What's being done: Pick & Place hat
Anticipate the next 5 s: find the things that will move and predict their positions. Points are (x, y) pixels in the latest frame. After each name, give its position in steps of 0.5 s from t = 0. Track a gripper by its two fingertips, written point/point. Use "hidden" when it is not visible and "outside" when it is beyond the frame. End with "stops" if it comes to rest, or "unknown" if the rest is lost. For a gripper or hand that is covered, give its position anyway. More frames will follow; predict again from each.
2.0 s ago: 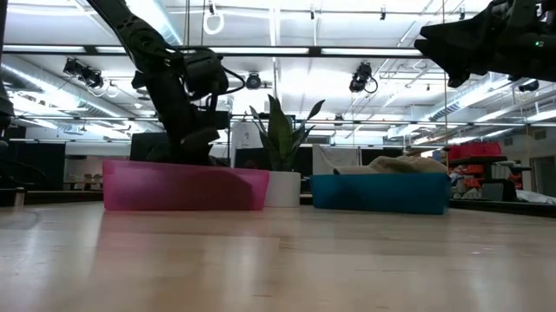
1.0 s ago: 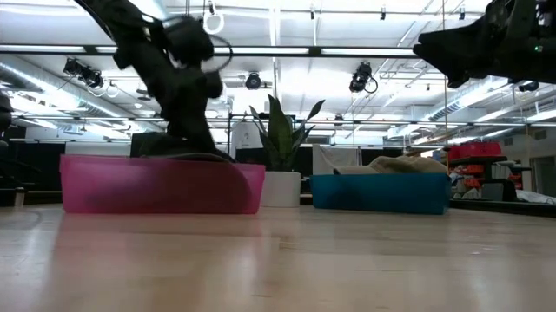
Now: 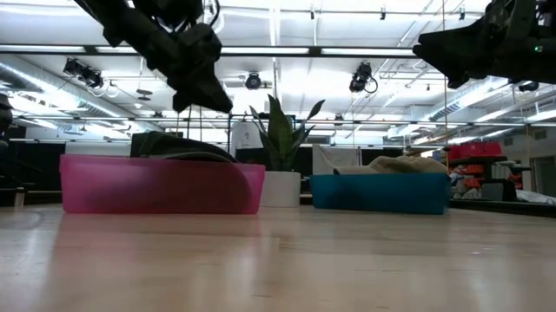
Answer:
robot's left gripper: (228, 110)/(229, 106) (235, 86)/(234, 83) (214, 39)/(211, 33) (175, 6)/(171, 0) outside (192, 51)/(189, 46) (160, 70)/(156, 66) (143, 79)/(139, 75) (142, 81)/(138, 78) (149, 82)/(145, 79) (148, 86)/(144, 83)
robot's right gripper: (417, 40)/(412, 49) (415, 49)/(410, 57) (417, 74)/(411, 80) (439, 82)/(427, 87) (446, 87)/(434, 92) (446, 84)/(434, 89) (446, 88)/(434, 93) (446, 89)/(434, 93) (446, 90)/(434, 95) (446, 90)/(434, 95) (446, 98)/(433, 101)

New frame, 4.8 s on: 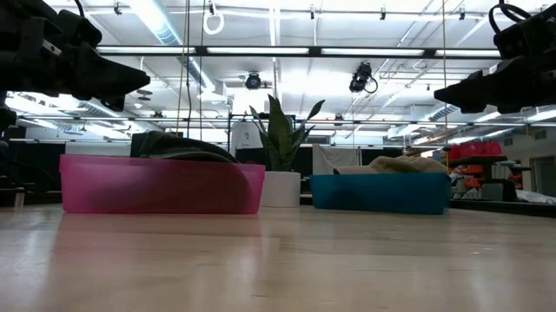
robot's right gripper: (446, 92)/(434, 96) (445, 106)/(432, 108) (445, 113)/(432, 114) stops

